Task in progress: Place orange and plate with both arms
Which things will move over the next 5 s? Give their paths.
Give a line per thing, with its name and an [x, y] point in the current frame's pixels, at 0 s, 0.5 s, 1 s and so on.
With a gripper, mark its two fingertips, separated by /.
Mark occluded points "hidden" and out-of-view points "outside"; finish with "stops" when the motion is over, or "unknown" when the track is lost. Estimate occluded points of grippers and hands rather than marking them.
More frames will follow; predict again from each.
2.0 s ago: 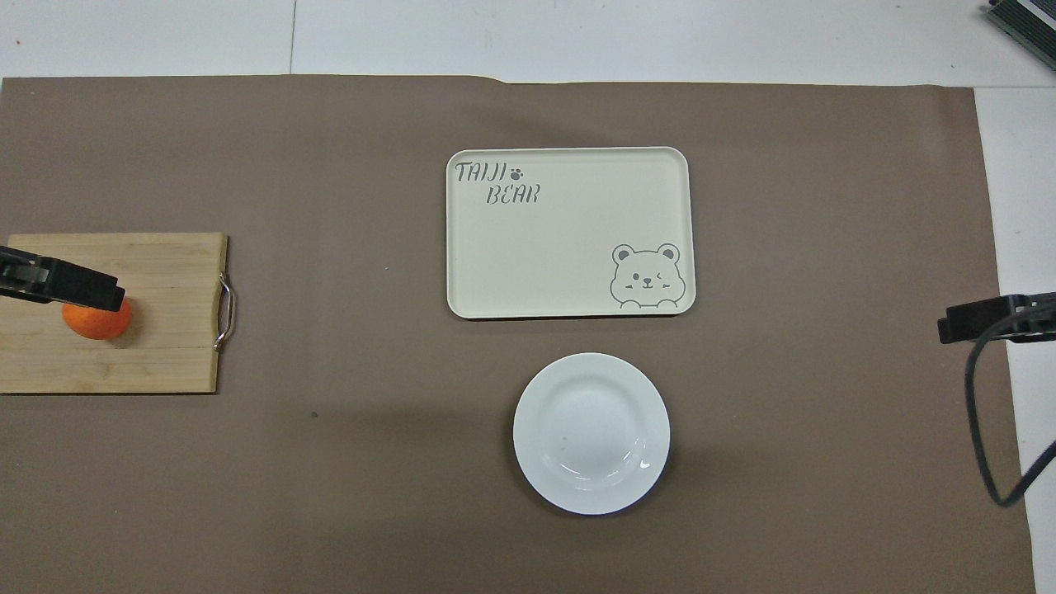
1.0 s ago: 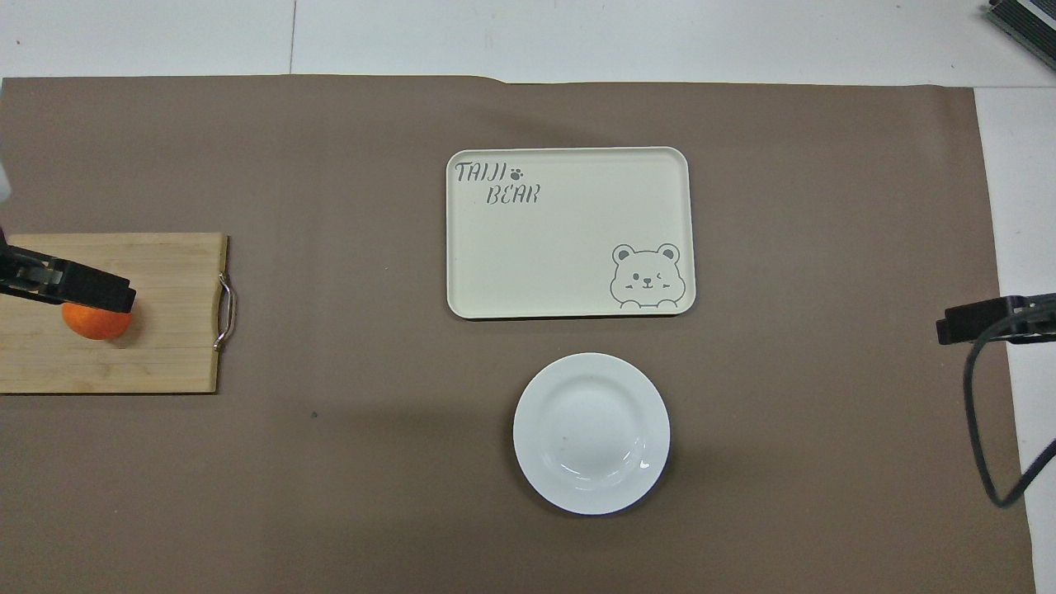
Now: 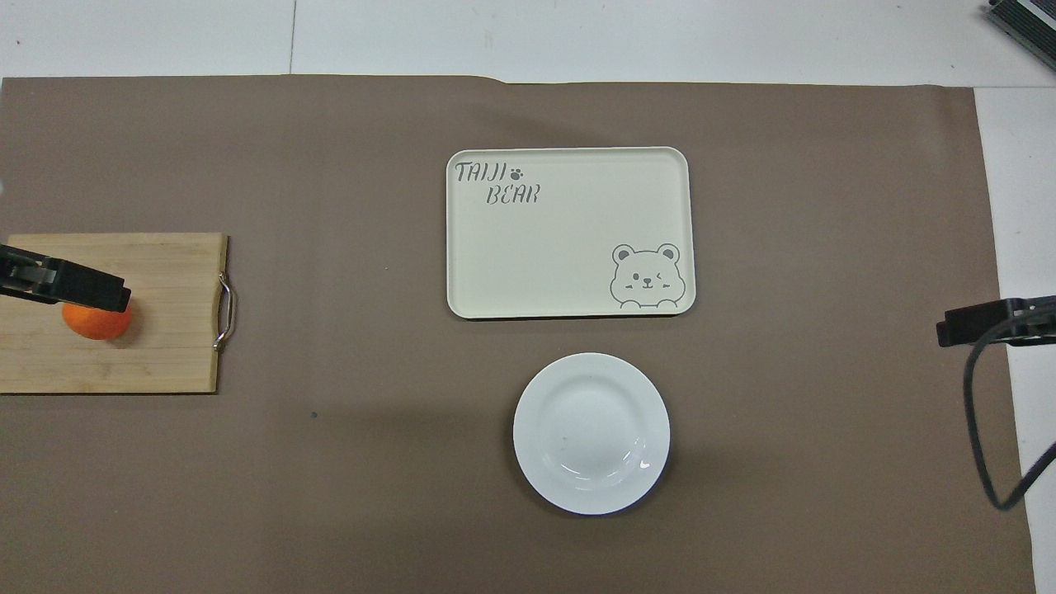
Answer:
orange: [97, 312] [97, 312] [97, 312] [97, 312] [97, 312] [97, 312] [97, 312] [98, 314] [99, 320] [127, 295] [287, 298]
robot's left gripper: [112, 294]/[14, 276] [116, 292]/[19, 276] [84, 270]/outside [52, 250]/outside [74, 251]/[4, 237] [106, 279]/[44, 267] [120, 298]/[61, 288] [125, 301]/[70, 291] [125, 312]/[80, 305] [157, 290]/[110, 277] [317, 285]/[267, 279]

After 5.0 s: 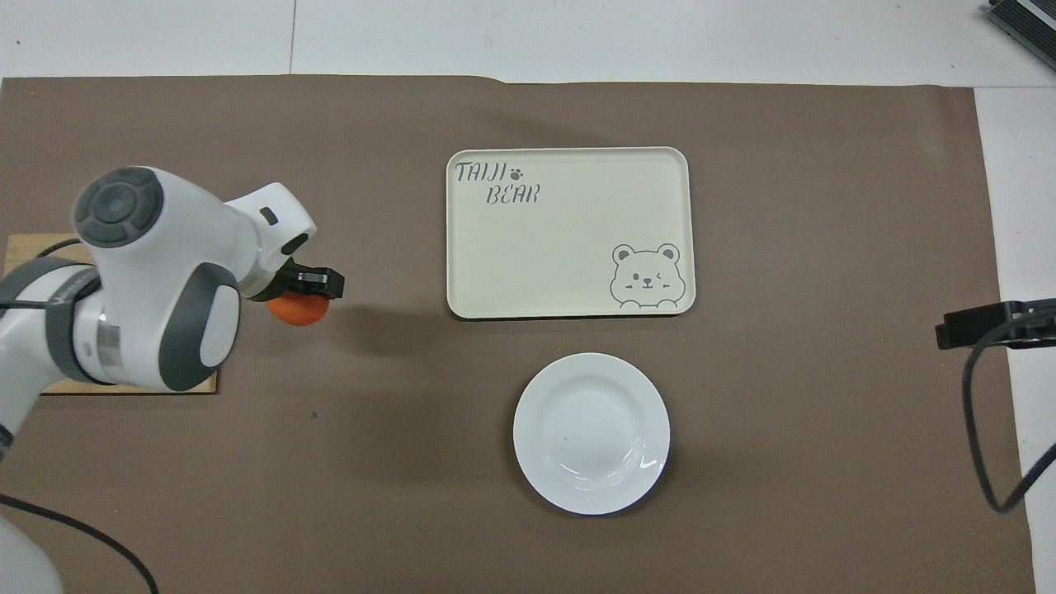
orange: [297, 299] hidden hidden hidden [584, 401] hidden [597, 394] stops
robot's left gripper: [328, 286]/[278, 281] [488, 342]/[437, 342] [581, 389]/[530, 388] [601, 403]/[553, 400] [617, 409]/[556, 405] [613, 391]/[550, 389] [491, 335]/[423, 331] [319, 272]/[247, 262] [144, 249]/[54, 233] [63, 234]/outside [89, 256]/outside
robot's right gripper: [1046, 335]/[948, 336] [1046, 335]/[948, 337] [1045, 335]/[948, 337] [1045, 335]/[947, 337] [1045, 335]/[947, 337] [1045, 334]/[947, 338] [993, 343]/[907, 347] [897, 345]/[829, 346] [810, 356]/[759, 361] [746, 368]/[704, 373] [704, 387]/[669, 389]

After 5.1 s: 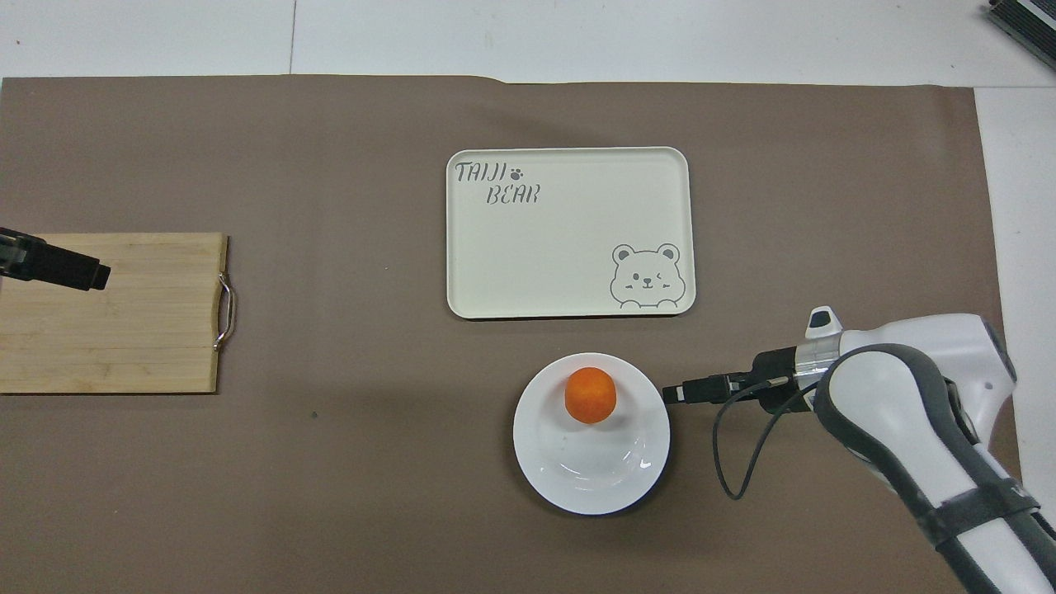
orange: [591, 394] [591, 394] [591, 394] [591, 394] [591, 394] [587, 393] [580, 393] [566, 398] [544, 411] [534, 401] [531, 364]
white plate: [591, 434] [591, 434] [591, 434] [591, 434] [591, 434] [588, 433] [585, 432] [583, 430] [579, 421] [574, 395] [568, 352]
robot's left gripper: [91, 269]/outside [82, 294]/outside stops
robot's right gripper: [700, 391]/[665, 394] [685, 408]/[652, 410] [671, 423]/[641, 421] [661, 436]/[631, 433] [660, 438]/[631, 434] [649, 438]/[632, 436] [642, 434]/[639, 434] [639, 431]/[637, 431] [637, 418]/[635, 418] [629, 398]/[628, 398] [632, 356]/[630, 356]

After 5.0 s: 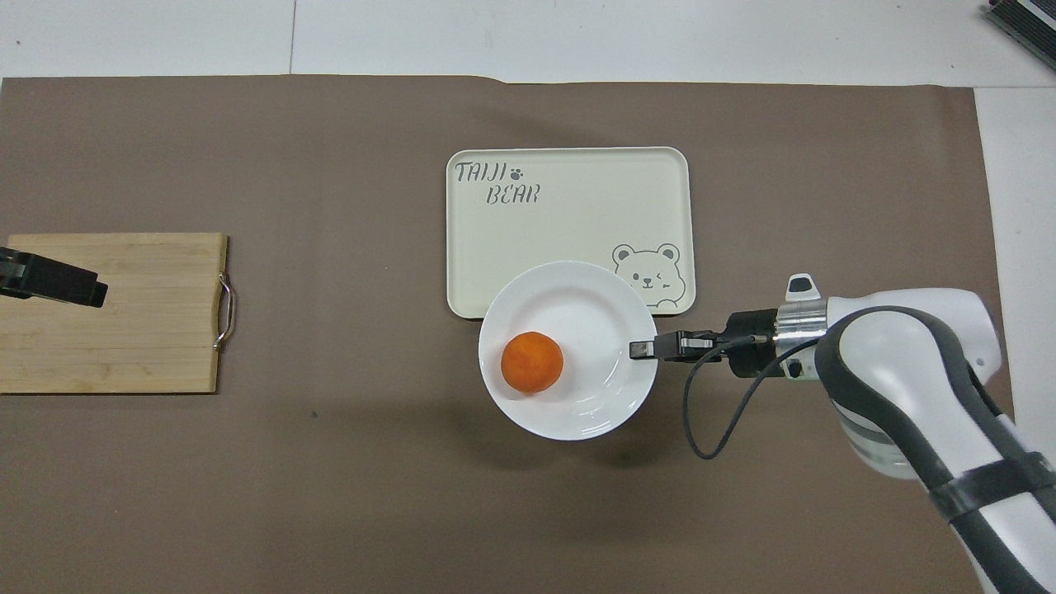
orange: [531, 361] [545, 261] [554, 205] [535, 201] [525, 220] [529, 234] [543, 236] stops
white plate: [568, 350] [583, 256] [589, 204] [569, 202] [559, 219] [562, 230] stops
robot's right gripper: [632, 352]/[631, 352] [654, 259]/[652, 258] [649, 212]/[647, 210] [620, 214]/[619, 213] [616, 228]/[614, 227] [618, 238]/[616, 237] [632, 246]/[613, 233] [665, 241]/[631, 228] [712, 233]/[665, 231] [771, 246]/[709, 244] [818, 276]/[749, 267]

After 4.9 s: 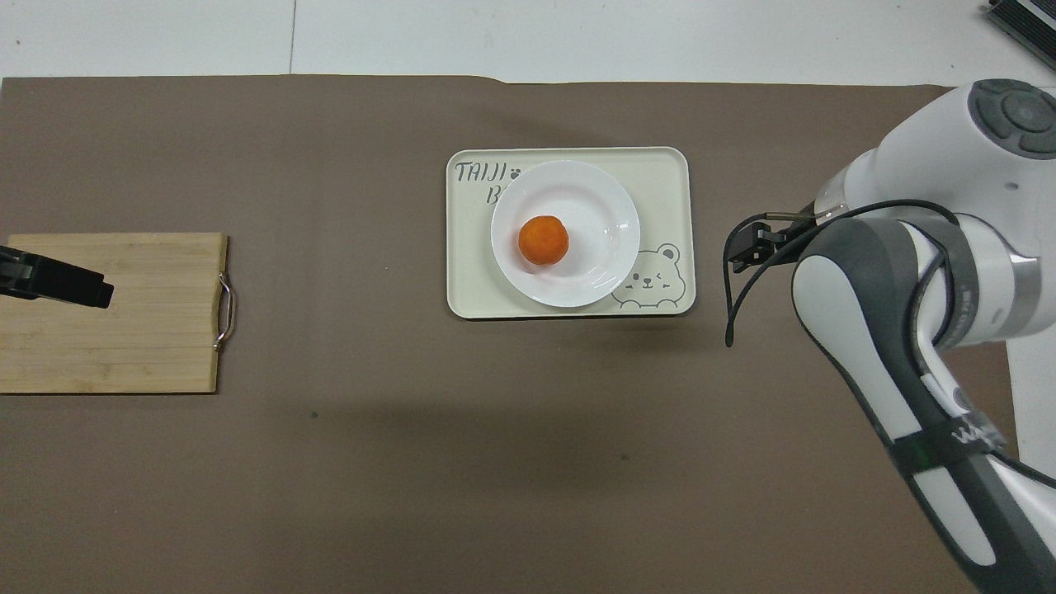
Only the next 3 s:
robot's right gripper: [807, 272]/[739, 264] [876, 291]/[806, 277] [939, 285]/[861, 272] [1012, 295]/[922, 286] [1030, 313]/[936, 309] [1036, 315]/[941, 315] [1046, 317]/[949, 317]

